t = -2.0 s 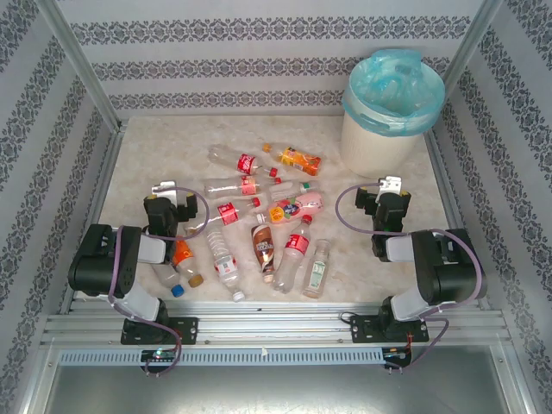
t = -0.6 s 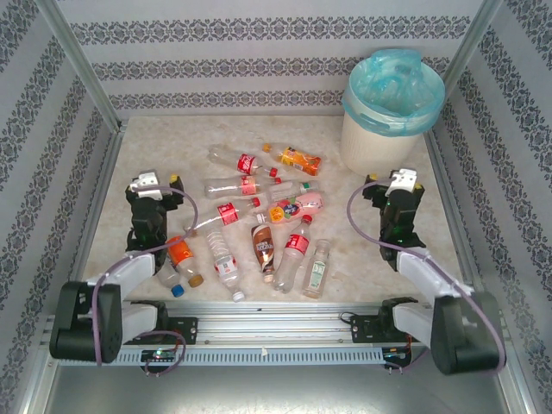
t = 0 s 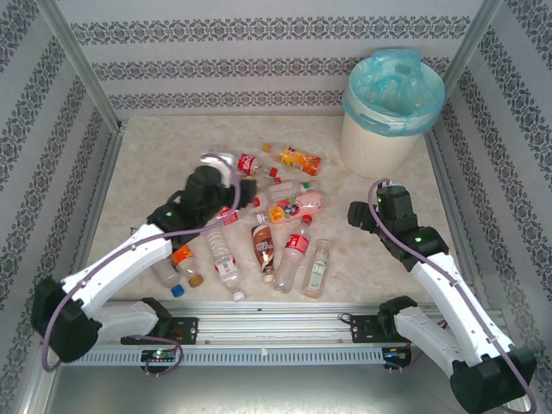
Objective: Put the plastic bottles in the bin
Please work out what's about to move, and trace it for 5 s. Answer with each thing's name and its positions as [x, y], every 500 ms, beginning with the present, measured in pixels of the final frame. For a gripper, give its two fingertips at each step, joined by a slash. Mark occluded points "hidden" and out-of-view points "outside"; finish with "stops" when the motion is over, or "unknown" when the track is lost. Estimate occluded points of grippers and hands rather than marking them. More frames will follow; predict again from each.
clear bottle with pale green label: [317, 269] [317, 269] [317, 269] [317, 269] [317, 269] [318, 269] [319, 269] [323, 261] [329, 247] [308, 198] [292, 186]
red-capped cola bottle: [293, 255] [293, 255] [293, 255] [293, 255] [292, 255] [289, 255] [287, 254] [290, 255] [295, 256] [305, 262] [308, 263]
robot's left gripper: [227, 175]/[252, 180] [301, 236]/[322, 254] [308, 261]/[330, 278] [310, 264]/[331, 282] [307, 261]/[327, 279] [307, 265]/[325, 281] [309, 265]/[325, 278] [310, 266]/[325, 279] [320, 246]/[334, 259] [292, 194]/[306, 207] [289, 183]/[301, 197]
robot's right gripper: [357, 208]/[384, 214] [368, 219]/[396, 227] [374, 215]/[405, 225] [377, 214]/[409, 225] [378, 216]/[410, 227] [379, 216]/[411, 226] [379, 216]/[411, 226] [380, 215]/[412, 226] [382, 200]/[413, 211] [333, 166]/[356, 163] [289, 171]/[309, 157]

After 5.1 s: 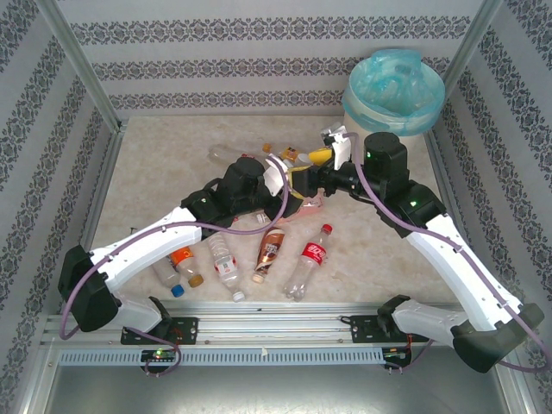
red-capped cola bottle: [309, 263] [301, 260] [295, 257] [302, 260] [300, 260] [298, 259] [297, 258] [297, 258] stops
robot's left gripper: [288, 183]/[301, 197] [286, 185]/[297, 199] [284, 179]/[296, 193] [287, 179]/[299, 193] [291, 181]/[302, 196] [284, 149]/[310, 177] [296, 132]/[323, 154] [291, 157]/[316, 176] [288, 164]/[313, 181] [286, 172]/[309, 186] [291, 235]/[310, 250]
robot's right gripper: [290, 171]/[309, 157] [286, 175]/[301, 163] [302, 162]/[320, 153] [290, 171]/[307, 161] [290, 166]/[300, 159] [301, 120]/[313, 114] [384, 30]/[402, 30] [379, 63]/[393, 63] [373, 79]/[392, 81] [377, 58]/[399, 61] [359, 104]/[384, 104]

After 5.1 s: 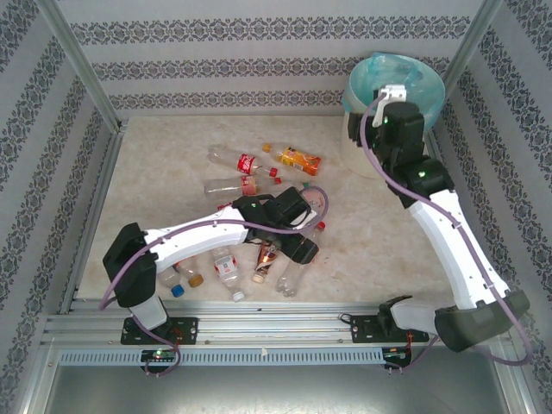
red-capped cola bottle: [301, 260] [303, 260] [304, 258] [304, 256] [303, 250] [289, 220] [276, 191] [265, 172] [261, 173] stops
robot's left gripper: [290, 240]/[310, 254] [293, 254]/[310, 270] [294, 255]/[308, 270] [295, 254]/[310, 269] [300, 244]/[313, 258] [278, 186]/[293, 200] [267, 180]/[282, 195] [261, 178]/[276, 192] [257, 177]/[272, 190] [255, 175]/[270, 188] [252, 173]/[268, 186]
robot's right gripper: [359, 114]/[383, 114] [368, 134]/[393, 136] [369, 134]/[395, 136] [370, 134]/[396, 136] [370, 134]/[396, 135] [318, 131]/[338, 123] [271, 164]/[282, 147] [262, 170]/[271, 151] [253, 169]/[260, 151] [264, 146]/[274, 132] [261, 134]/[271, 124]

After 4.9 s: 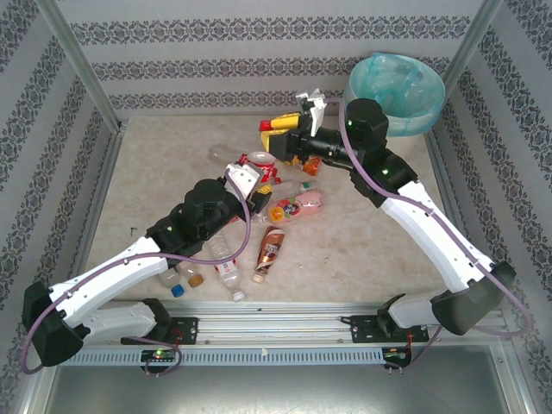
red-capped cola bottle: [259, 171] [259, 171] [259, 171] [260, 171] [264, 167] [373, 65] hidden hidden hidden hidden [397, 116]
robot's left gripper: [253, 174]/[269, 186] [252, 174]/[268, 186] [254, 174]/[270, 186] [254, 175]/[269, 187] [240, 169]/[270, 193] [265, 148]/[295, 171] [295, 151]/[323, 171] [288, 168]/[315, 185] [288, 168]/[315, 186] [269, 171]/[297, 186] [255, 223]/[278, 235]
robot's right gripper: [262, 135]/[272, 125] [270, 126]/[282, 117] [264, 127]/[275, 119] [258, 132]/[267, 125] [269, 119]/[275, 116] [376, 14]/[389, 12] [384, 53]/[393, 52] [393, 78]/[402, 78] [386, 68]/[407, 69] [346, 61]/[370, 58] [320, 125]/[342, 119]

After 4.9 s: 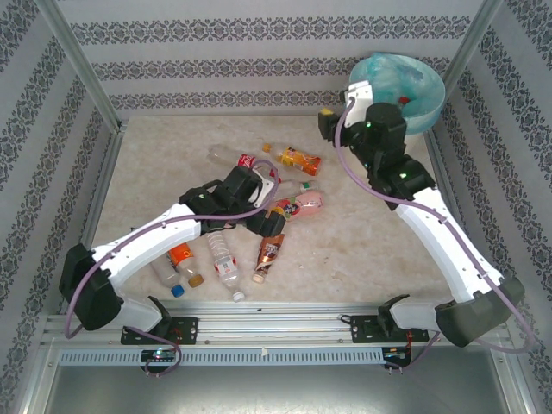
brown coffee bottle: [268, 253] [267, 253] [267, 253] [267, 243] [270, 219] [272, 196] [270, 192] [268, 188] [270, 179] [284, 160] hidden
robot's left gripper: [256, 210]/[280, 223] [256, 247]/[277, 257] [260, 252]/[276, 259] [263, 241]/[276, 248] [265, 217]/[277, 227] [268, 188]/[280, 200] [265, 183]/[278, 195] [266, 184]/[278, 197] [261, 179]/[279, 198] [261, 164]/[288, 187] [286, 153]/[312, 169]
robot's right gripper: [325, 110]/[347, 104] [327, 140]/[349, 136] [331, 149]/[352, 145] [329, 148]/[350, 143] [299, 154]/[315, 143] [275, 165]/[286, 152] [264, 177]/[270, 163] [259, 183]/[264, 168] [259, 180]/[265, 168] [307, 106]/[325, 95] [394, 57]/[415, 58]

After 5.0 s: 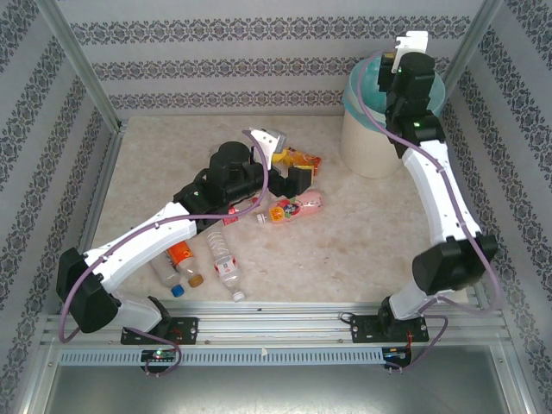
pink bottle: [292, 208] [292, 208] [292, 208] [292, 208] [292, 208] [292, 208] [292, 208] [292, 210] [292, 213] [291, 200] [289, 178]
robot's left gripper: [286, 153]/[312, 168] [284, 161]/[310, 175] [283, 167]/[308, 179] [283, 170]/[308, 181] [276, 172]/[302, 183] [265, 185]/[286, 197] [278, 195]/[292, 206] [280, 203]/[294, 215] [277, 213]/[292, 227] [277, 213]/[290, 225] [272, 177]/[287, 192]
robot's right gripper: [394, 56]/[415, 57] [396, 79]/[415, 81] [397, 84]/[415, 86] [390, 86]/[417, 91] [381, 51]/[411, 54] [330, 95]/[360, 90] [362, 136]/[392, 134] [364, 139]/[394, 138] [362, 139]/[392, 138] [359, 140]/[388, 139] [303, 138]/[326, 129]

